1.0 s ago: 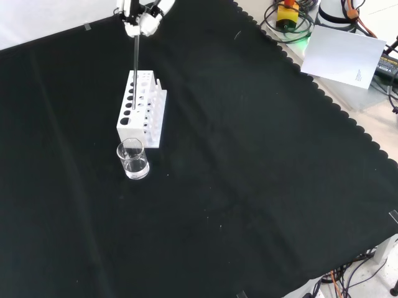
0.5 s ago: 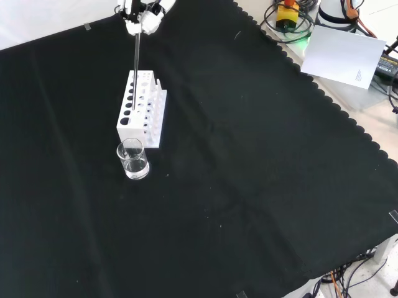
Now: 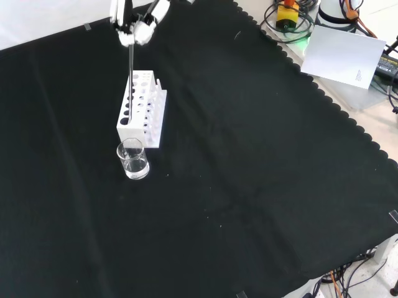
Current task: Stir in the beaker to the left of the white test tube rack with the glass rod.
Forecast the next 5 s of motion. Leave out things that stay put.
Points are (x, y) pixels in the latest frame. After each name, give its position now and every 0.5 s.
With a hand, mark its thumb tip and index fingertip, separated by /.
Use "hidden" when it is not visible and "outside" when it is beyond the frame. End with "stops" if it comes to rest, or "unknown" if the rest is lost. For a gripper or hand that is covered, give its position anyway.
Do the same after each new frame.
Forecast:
glass rod: (131, 74) (130, 94) (126, 103) (124, 113) (126, 122) (130, 125) (135, 132) (123, 140) (121, 132) (126, 127) (119, 136)
white robot hand: (137, 39)/(128, 42) (135, 59)/(126, 62) (130, 69)/(121, 73) (125, 81)/(116, 86) (125, 90)/(115, 96) (128, 94)/(119, 100) (136, 106)/(127, 111) (121, 113)/(112, 119) (118, 102)/(109, 108) (124, 97)/(114, 103) (118, 107)/(108, 113)

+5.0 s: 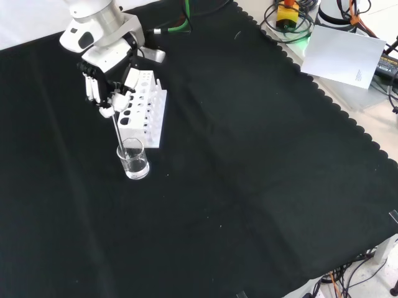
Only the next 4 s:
glass rod: (119, 136) (117, 133) (125, 120) (128, 132) (120, 135) (126, 126) (133, 129) (120, 130) (118, 126)
white robot hand: (118, 107)/(108, 113) (113, 102)/(103, 108) (124, 89)/(114, 94) (127, 102)/(118, 109) (119, 106)/(109, 111) (125, 96)/(115, 101) (133, 100)/(124, 106) (120, 100)/(110, 105) (118, 95)/(108, 100)

